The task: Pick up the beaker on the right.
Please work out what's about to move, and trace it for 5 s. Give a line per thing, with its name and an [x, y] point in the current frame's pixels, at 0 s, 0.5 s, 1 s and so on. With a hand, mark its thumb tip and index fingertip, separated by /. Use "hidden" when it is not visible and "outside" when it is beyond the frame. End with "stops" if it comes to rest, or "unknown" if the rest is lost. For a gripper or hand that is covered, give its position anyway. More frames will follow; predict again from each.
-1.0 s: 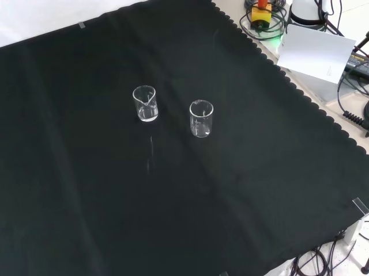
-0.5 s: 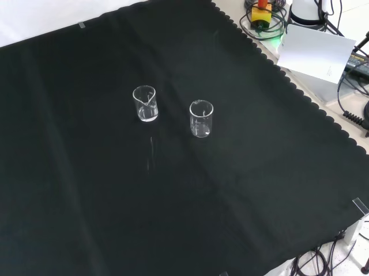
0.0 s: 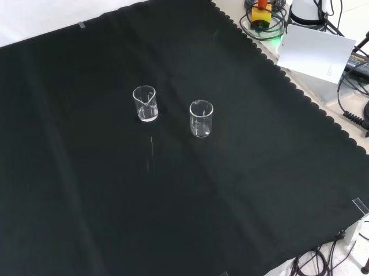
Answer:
white and black robot hand: outside outside outside outside [167, 45]/[130, 39] [164, 58]/[126, 54] [161, 70]/[122, 69] [159, 77]/[119, 75] [159, 83]/[119, 83] [162, 88]/[122, 90] [162, 93]/[124, 96]

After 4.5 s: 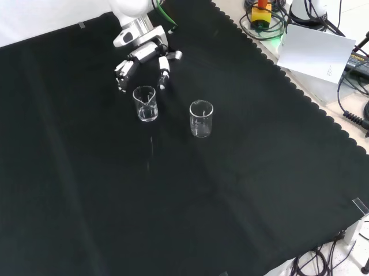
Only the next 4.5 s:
small glass beaker with liquid: [146, 103] [146, 103] [146, 103] [146, 103] [146, 103] [146, 103] [147, 100] [148, 91] [152, 79] [159, 72]
white and black robot hand: [162, 88]/[122, 90] [162, 93]/[124, 96] [162, 99]/[125, 102] [163, 103]/[127, 107] [161, 103]/[127, 108] [160, 105]/[130, 109] [161, 103]/[134, 104] [164, 94]/[134, 95] [169, 83]/[137, 84] [176, 75]/[144, 77]

